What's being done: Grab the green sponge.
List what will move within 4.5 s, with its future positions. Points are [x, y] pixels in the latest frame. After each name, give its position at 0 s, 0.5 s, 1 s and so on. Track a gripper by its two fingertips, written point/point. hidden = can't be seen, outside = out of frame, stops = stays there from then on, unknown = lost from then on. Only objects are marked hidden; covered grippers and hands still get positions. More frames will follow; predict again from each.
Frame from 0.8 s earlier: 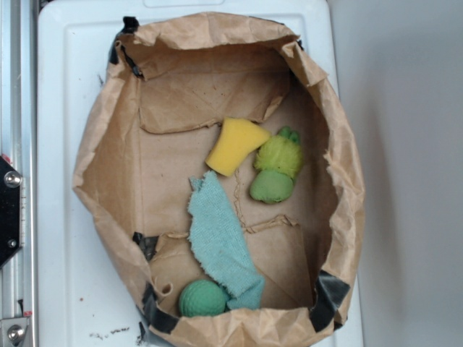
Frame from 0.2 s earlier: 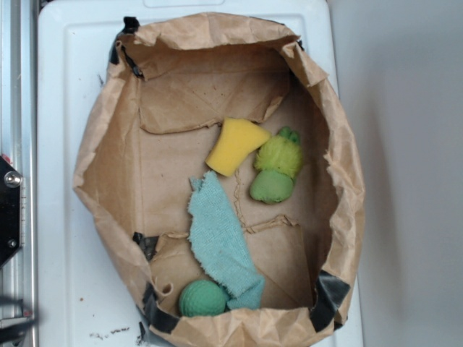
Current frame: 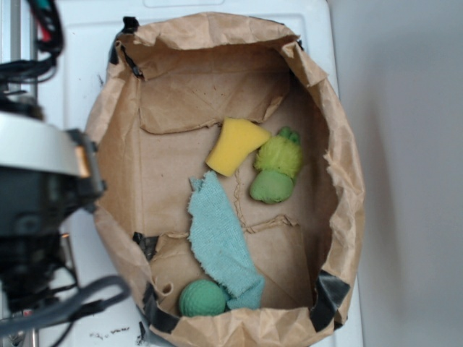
green plush toy: [277, 166] [277, 166] [277, 166] [277, 166] [277, 166] [282, 167] [291, 168] [297, 168] [293, 166] [288, 164]
black robot gripper: [33, 148]/[33, 231] [156, 124]/[153, 201] [222, 112]/[218, 186] [237, 114]/[233, 183] [251, 123]/[247, 185] [277, 128]/[272, 186] [286, 131]/[281, 185] [292, 137]/[287, 181] [291, 136]/[287, 172] [278, 128]/[273, 167]

